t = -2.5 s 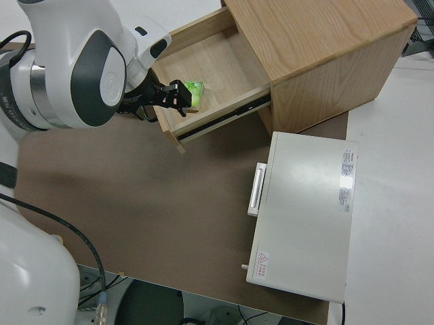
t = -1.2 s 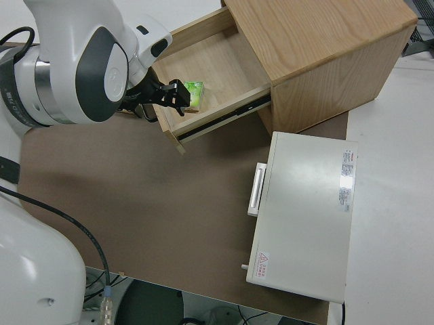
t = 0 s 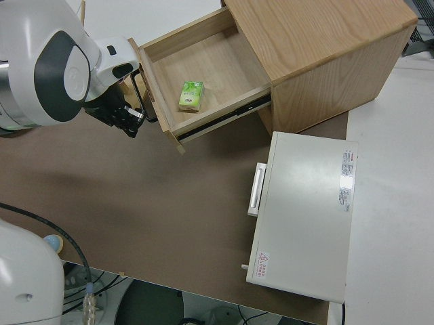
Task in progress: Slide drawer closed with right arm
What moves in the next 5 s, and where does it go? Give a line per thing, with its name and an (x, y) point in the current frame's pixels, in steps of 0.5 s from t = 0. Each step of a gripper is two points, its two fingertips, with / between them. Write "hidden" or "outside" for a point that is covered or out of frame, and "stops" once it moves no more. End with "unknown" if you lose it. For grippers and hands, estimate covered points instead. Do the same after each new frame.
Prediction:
wooden drawer with black handle: (201, 77) (201, 77) (201, 77) (201, 77) (201, 77) (203, 76) (212, 73) (220, 69) (232, 64) (247, 56) (263, 49)
green tissue pack: (191, 96) (191, 96) (191, 96) (191, 96) (191, 96) (193, 95) (201, 91) (210, 88) (221, 82) (237, 75) (253, 68)
black robot gripper: (132, 137)/(136, 133) (106, 133)/(113, 128) (79, 130)/(89, 123) (94, 130)/(106, 123) (108, 129)/(121, 123) (123, 125)/(135, 119) (137, 118)/(149, 113) (152, 112)/(163, 107) (168, 106)/(178, 100) (185, 100)/(196, 94) (203, 94)/(214, 88)

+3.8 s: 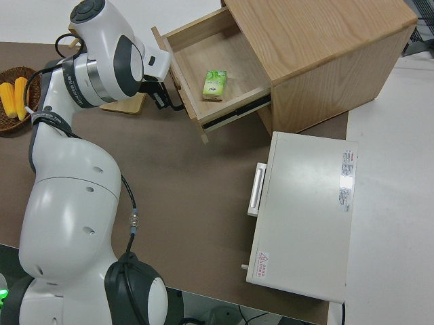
wooden drawer with black handle: (225, 66) (241, 59) (257, 52) (273, 45) (290, 37) (299, 33) stops
green tissue pack: (215, 85) (231, 78) (246, 71) (261, 64) hidden hidden hidden hidden hidden hidden hidden
black robot gripper: (161, 108)/(171, 103) (178, 102)/(189, 97) (196, 96)/(206, 90) (213, 91)/(224, 84) (228, 88)/(238, 81) (237, 86)/(246, 79) (232, 84)/(242, 77) (214, 77)/(222, 70) (197, 73)/(204, 65) (190, 86)/(196, 79) (184, 100)/(189, 93)

